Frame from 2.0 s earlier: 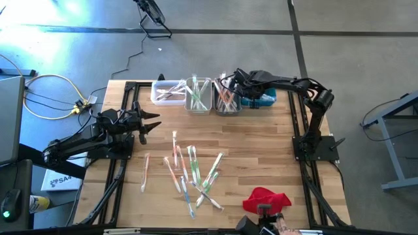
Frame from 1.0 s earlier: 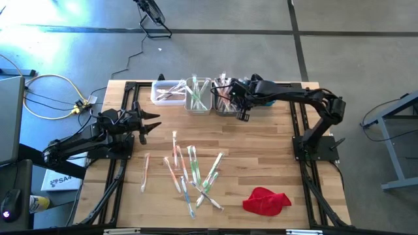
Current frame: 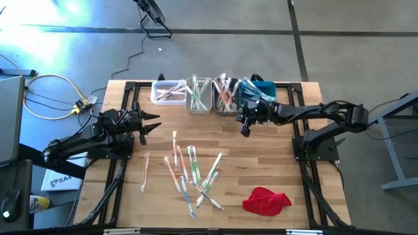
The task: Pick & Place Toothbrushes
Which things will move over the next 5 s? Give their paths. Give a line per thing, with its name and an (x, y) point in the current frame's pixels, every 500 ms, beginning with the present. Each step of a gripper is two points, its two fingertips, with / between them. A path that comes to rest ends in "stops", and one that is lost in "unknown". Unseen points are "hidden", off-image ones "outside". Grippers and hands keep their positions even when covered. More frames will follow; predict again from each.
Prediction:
robot's right gripper: (236, 120)/(236, 120) (233, 127)/(233, 127) (224, 123)/(224, 123) (219, 129)/(219, 129) (217, 135)/(217, 135) (213, 144)/(213, 144) (213, 151)/(213, 151) (221, 155)/(221, 155) (214, 155)/(214, 154) (220, 162)/(217, 157) (220, 164)/(217, 158)

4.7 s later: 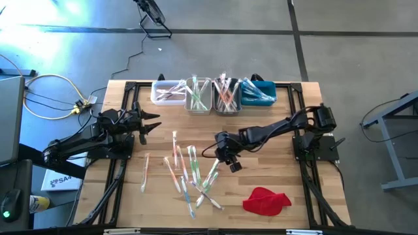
wrapped green toothbrush: (213, 170) (213, 170) (212, 170) (208, 168) (205, 166) (204, 152) (210, 136) (225, 126) (235, 128) (235, 126) (237, 114)
wrapped green toothbrush: (197, 165) (197, 165) (196, 164) (196, 158) (196, 148) stops
robot's right gripper: (220, 162)/(218, 156) (220, 164)/(217, 159) (219, 164)/(217, 159) (220, 163)/(218, 158) (219, 160)/(219, 160) (219, 152)/(219, 151) (223, 136)/(223, 135) (244, 131)/(244, 130) (255, 137)/(256, 136) (247, 134)/(247, 133) (244, 120)/(244, 119)

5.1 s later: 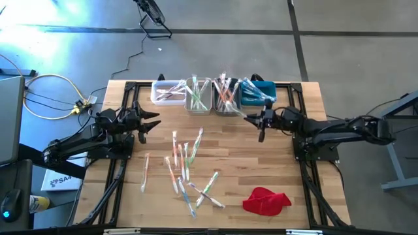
robot's left gripper: (160, 115)/(161, 121) (165, 114)/(166, 120) (171, 115)/(171, 121) (178, 114)/(179, 119) (200, 110)/(201, 116) (221, 113)/(220, 120) (230, 108)/(230, 114) (233, 108)/(232, 114) (232, 111)/(232, 112) stops
robot's right gripper: (244, 118)/(244, 117) (243, 117)/(243, 116) (241, 118)/(241, 118) (240, 121)/(240, 120) (240, 121)/(240, 120) (240, 119)/(240, 118) (240, 120)/(240, 119) (240, 120)/(240, 119) (240, 120)/(240, 119) (240, 122)/(240, 119) (239, 128)/(240, 118)

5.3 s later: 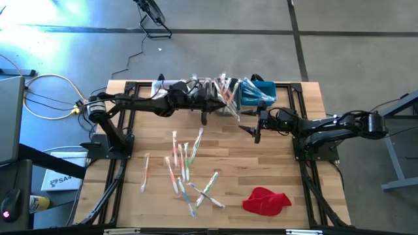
wrapped green toothbrush: (231, 108) (212, 88) (198, 85) (199, 90) (200, 91) (202, 90) stops
robot's left gripper: (227, 104)/(227, 104) (210, 85)/(210, 85) (199, 80)/(199, 80) (204, 89)/(204, 89) (202, 88)/(205, 90) (202, 80)/(207, 83) (200, 85)/(205, 89) (205, 87)/(207, 89) (206, 93)/(206, 93) (197, 106)/(197, 106) (193, 122)/(193, 122)

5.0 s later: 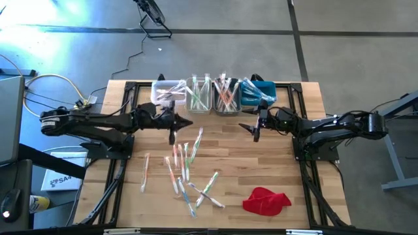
robot's left gripper: (193, 122)/(193, 122) (194, 129)/(194, 129) (196, 143)/(196, 143) (201, 164)/(201, 164) (201, 174)/(201, 174) (201, 176)/(198, 183) (201, 183)/(198, 189) (201, 186)/(198, 192) (201, 190)/(198, 195) (200, 191)/(199, 194) (200, 194)/(200, 194)

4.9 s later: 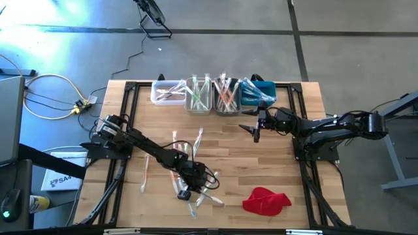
wrapped purple toothbrush: (206, 195) (204, 186) (202, 155) (193, 118) (185, 100) (177, 95) (169, 91) (166, 82) (167, 86) (167, 87) (167, 89)
robot's left gripper: (201, 193)/(200, 194) (200, 187)/(199, 187) (196, 156)/(196, 156) (188, 115)/(188, 116) (174, 98)/(174, 98) (163, 92)/(163, 92) (163, 95)/(163, 96) (164, 87)/(164, 87) (165, 90)/(166, 90) stops

